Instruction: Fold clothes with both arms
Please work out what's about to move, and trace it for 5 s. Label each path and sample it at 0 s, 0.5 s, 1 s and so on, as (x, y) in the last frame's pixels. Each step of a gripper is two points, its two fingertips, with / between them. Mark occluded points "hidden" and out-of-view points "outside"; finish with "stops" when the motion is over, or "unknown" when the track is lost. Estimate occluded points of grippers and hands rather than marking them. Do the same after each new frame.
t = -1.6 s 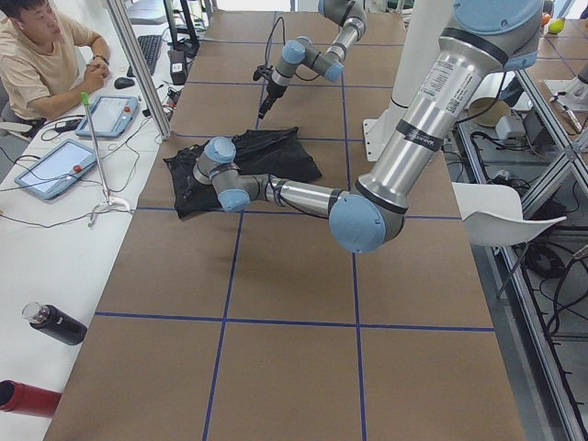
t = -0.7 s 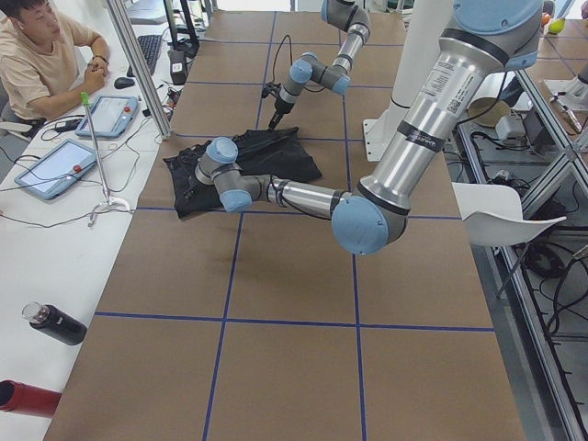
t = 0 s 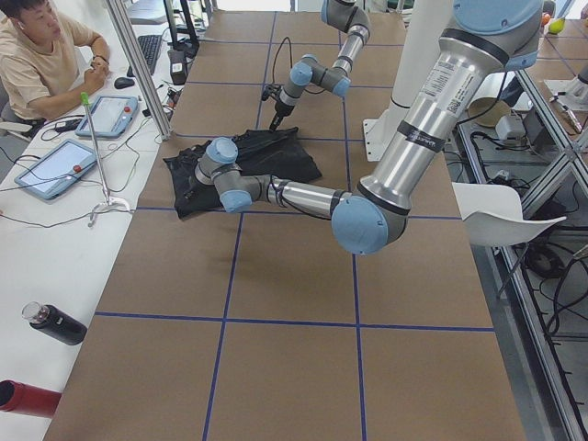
black garment: (241, 169) (241, 169) (245, 166) (258, 159) (271, 152) stops
robot's right gripper: (271, 133)/(274, 128) (272, 134)/(274, 130) (273, 131)/(274, 131) (288, 119)/(288, 119) (315, 119)/(315, 119) (317, 120)/(317, 117) (298, 117)/(301, 105) (282, 139)/(286, 123) (293, 143)/(295, 125) (302, 143)/(303, 124) (304, 139)/(304, 120)

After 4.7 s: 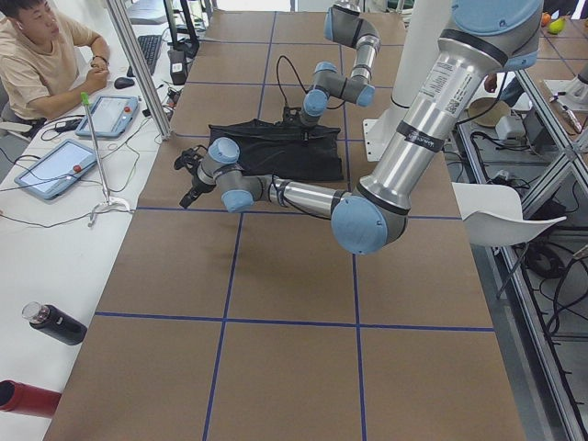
robot's right gripper: (303, 142)/(303, 123) (303, 136)/(302, 117) (304, 114)/(303, 96) (305, 107)/(304, 89) (283, 114)/(283, 98) (250, 128)/(252, 114) (240, 132)/(242, 122) (242, 133)/(243, 128) (243, 132)/(244, 131) (246, 126)/(246, 126) (253, 119)/(253, 118)

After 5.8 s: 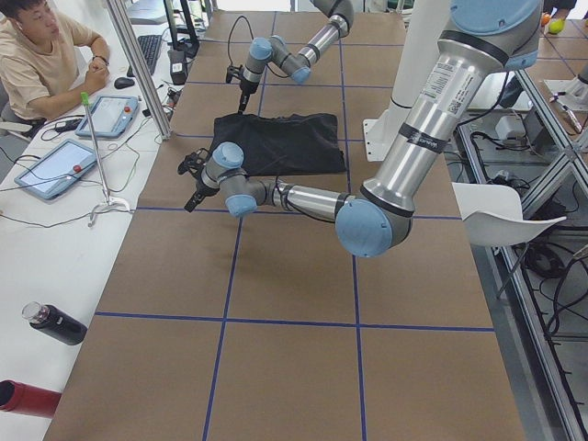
robot's left gripper: (189, 209)/(204, 193) (198, 192)/(212, 175) (241, 174)/(251, 155) (294, 167)/(298, 146) (327, 171)/(327, 152) (337, 173)/(337, 160) (343, 173)/(343, 161) (345, 173)/(345, 162) (344, 171)/(344, 160) (342, 165)/(342, 165) (337, 166)/(337, 165)
robot's right gripper: (241, 114)/(242, 110) (243, 106)/(246, 95) (272, 91)/(273, 80) (294, 87)/(295, 77) (305, 84)/(305, 74) (306, 84)/(306, 74) stops

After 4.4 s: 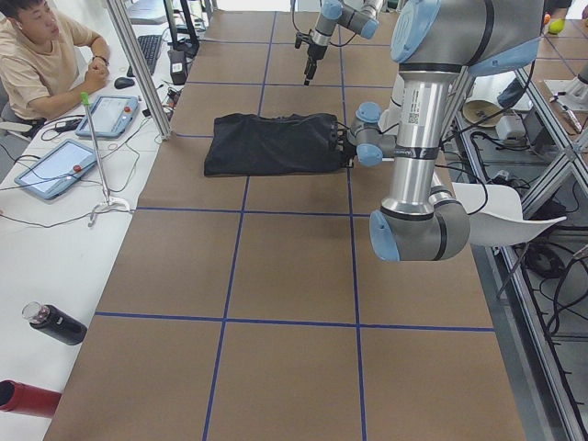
robot's right gripper: (306, 85)/(306, 75) (307, 86)/(308, 76) (315, 98)/(318, 89) (313, 112)/(316, 103) (307, 115)/(310, 107) (303, 116)/(305, 109) (301, 118)/(302, 112) (299, 121)/(301, 114) stops

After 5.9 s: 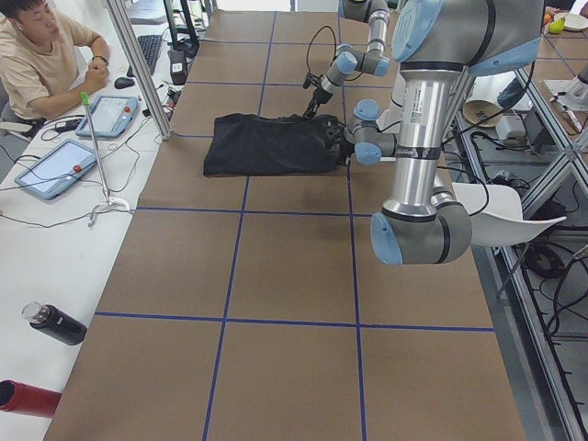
robot's left gripper: (339, 163)/(339, 163) (339, 163)/(339, 163) (339, 163)/(339, 162) (339, 163)/(339, 162) (339, 161)/(339, 160) (343, 140)/(343, 140) (352, 123)/(352, 122) (331, 128)/(331, 127) (302, 130)/(302, 130) (270, 129)/(270, 129) (246, 137)/(246, 137)
robot's right gripper: (304, 120)/(305, 117) (305, 120)/(305, 117) (305, 120)/(306, 116) (306, 120)/(306, 117) (306, 118)/(306, 117) (312, 110)/(312, 109) (323, 101)/(323, 101) (315, 101)/(315, 101) (297, 102)/(297, 101) (282, 102)/(282, 102) (272, 106)/(272, 106)

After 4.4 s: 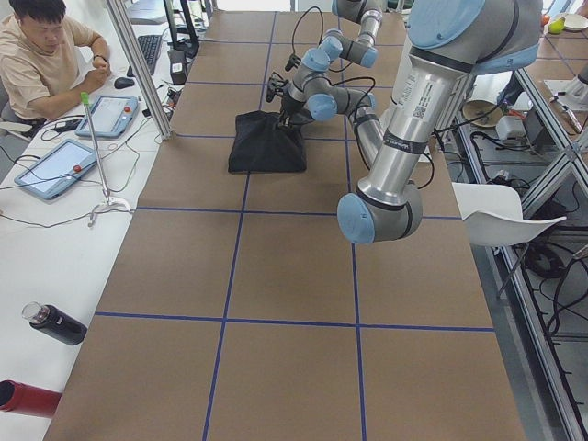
robot's left gripper: (277, 129)/(277, 128) (250, 134)/(250, 134) (235, 148)/(235, 148) (225, 152)/(228, 146) (216, 161)/(228, 145) (217, 164)/(229, 148) (217, 164)/(230, 148) stops
robot's right gripper: (285, 102)/(285, 101) (273, 105)/(273, 105) (265, 109)/(265, 109) (256, 111)/(259, 105) (263, 111)/(268, 99) (280, 130)/(279, 113) (279, 139)/(275, 122) (275, 132)/(271, 121) (251, 113)/(248, 106) (225, 111)/(223, 104) (231, 109)/(227, 95)

